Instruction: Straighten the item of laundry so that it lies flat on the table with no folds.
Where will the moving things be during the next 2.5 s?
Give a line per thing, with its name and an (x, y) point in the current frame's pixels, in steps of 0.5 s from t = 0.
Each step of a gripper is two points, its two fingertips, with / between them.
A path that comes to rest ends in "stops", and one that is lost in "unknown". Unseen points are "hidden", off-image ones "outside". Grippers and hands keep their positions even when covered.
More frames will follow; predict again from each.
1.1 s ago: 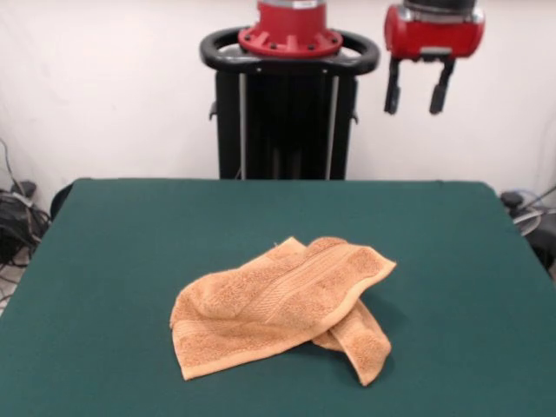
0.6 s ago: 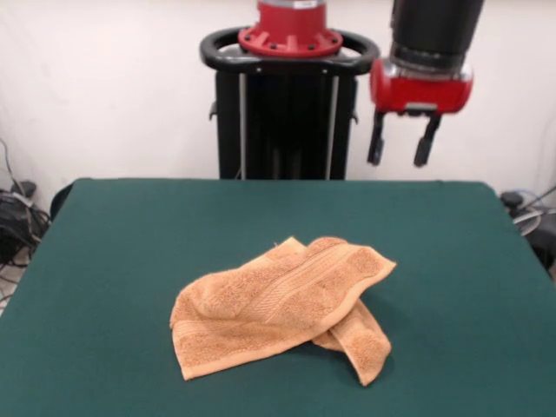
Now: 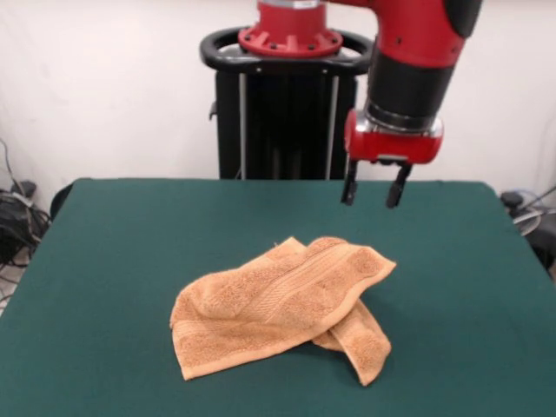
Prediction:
gripper: (389, 203)/(359, 202) (377, 221)/(349, 220) (401, 261)/(373, 259) (436, 294)/(409, 293) (443, 298)/(416, 296) (474, 269)/(445, 267)

